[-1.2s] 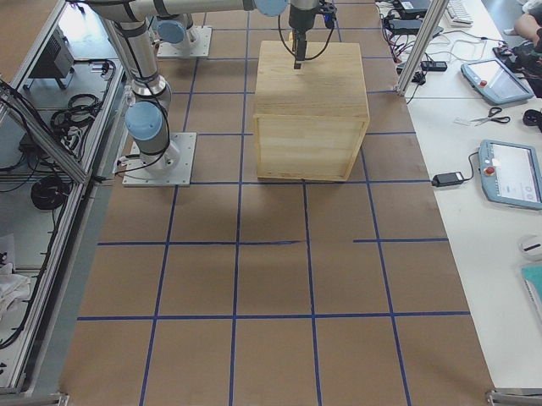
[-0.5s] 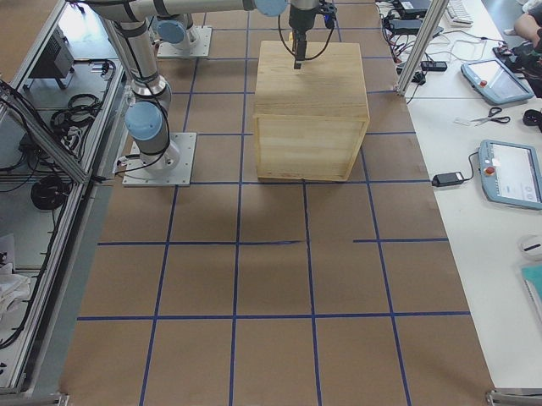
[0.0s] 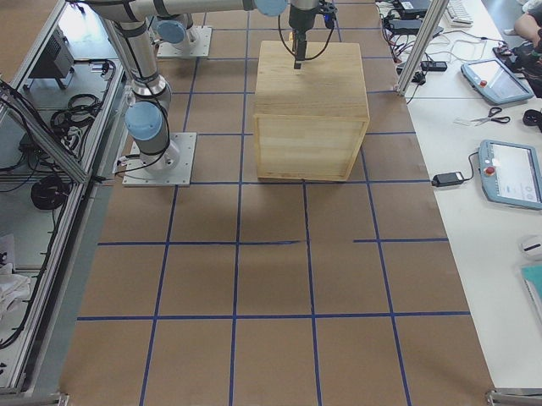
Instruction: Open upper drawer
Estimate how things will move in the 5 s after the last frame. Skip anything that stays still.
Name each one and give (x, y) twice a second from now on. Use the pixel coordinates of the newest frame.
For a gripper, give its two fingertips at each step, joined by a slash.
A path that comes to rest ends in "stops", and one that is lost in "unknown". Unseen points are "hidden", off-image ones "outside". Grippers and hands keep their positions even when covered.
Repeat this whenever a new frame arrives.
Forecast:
robot's left gripper: outside outside outside (307, 23)/(314, 27) (305, 45)/(311, 49) (303, 52)/(308, 56) (302, 54)/(307, 59) (302, 55)/(306, 60) (302, 50)/(304, 57) (302, 42)/(303, 51) (303, 32)/(303, 40)

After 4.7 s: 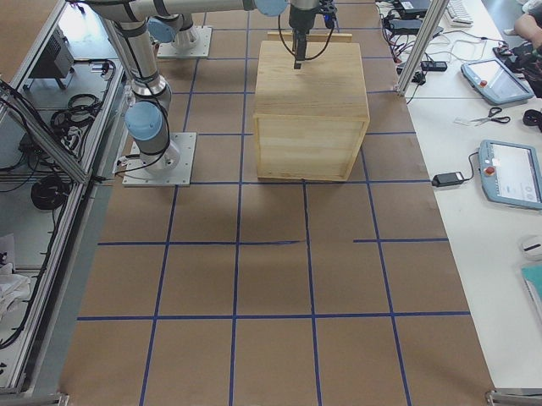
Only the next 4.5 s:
wooden upper drawer: (310, 69) (310, 62) (310, 55) stops
robot's left gripper: (302, 37)/(303, 45) (303, 29)/(304, 37) (302, 23)/(302, 31) (302, 15)/(303, 22) (302, 3)/(303, 11) outside outside stops

